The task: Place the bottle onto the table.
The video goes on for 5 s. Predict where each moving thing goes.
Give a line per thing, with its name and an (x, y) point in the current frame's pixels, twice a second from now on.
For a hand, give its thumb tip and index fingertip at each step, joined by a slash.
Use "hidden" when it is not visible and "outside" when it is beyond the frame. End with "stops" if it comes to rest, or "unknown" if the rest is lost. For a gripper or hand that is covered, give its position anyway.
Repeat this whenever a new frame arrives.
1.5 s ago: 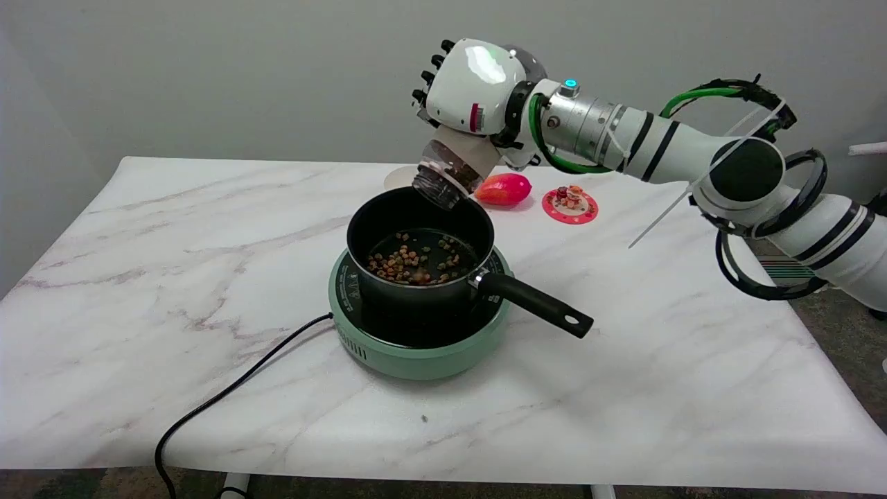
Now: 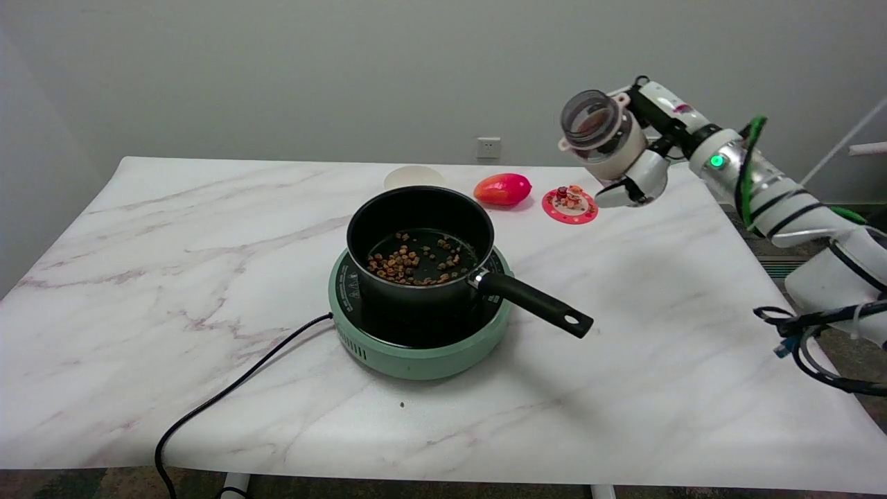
clear bottle with beige sleeve: (606, 140) (658, 175) (666, 195) (656, 201) (640, 207) (636, 212) (635, 219) (637, 222) (643, 230) stops
white five-fingered robot hand: (599, 200)/(588, 119) (629, 218)/(641, 151) (631, 227)/(654, 169) (621, 229)/(645, 173) (607, 234)/(629, 177) (601, 240)/(625, 182) (600, 245)/(624, 187) (604, 245)/(626, 186) (617, 258)/(629, 177) (625, 265)/(642, 177) (640, 273)/(660, 178)

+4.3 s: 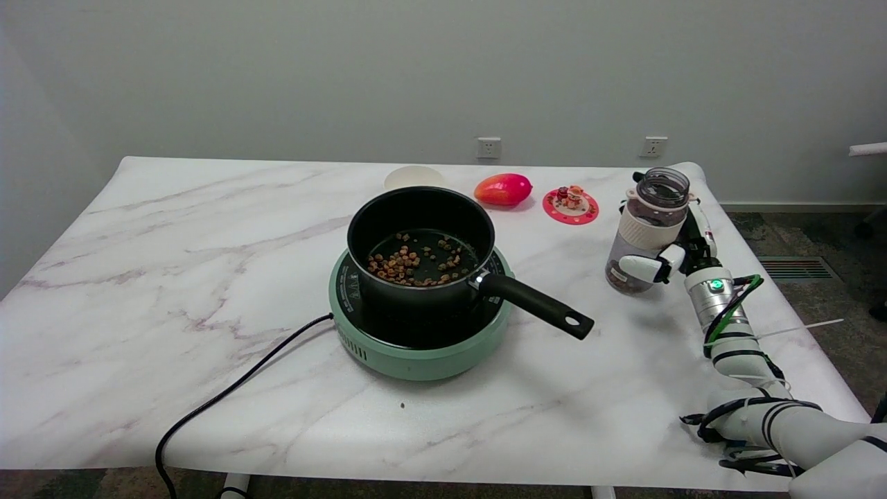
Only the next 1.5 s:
white five-fingered robot hand: (621, 262)/(636, 176) (631, 270)/(650, 177) (659, 278)/(680, 179) (703, 263)/(751, 179)

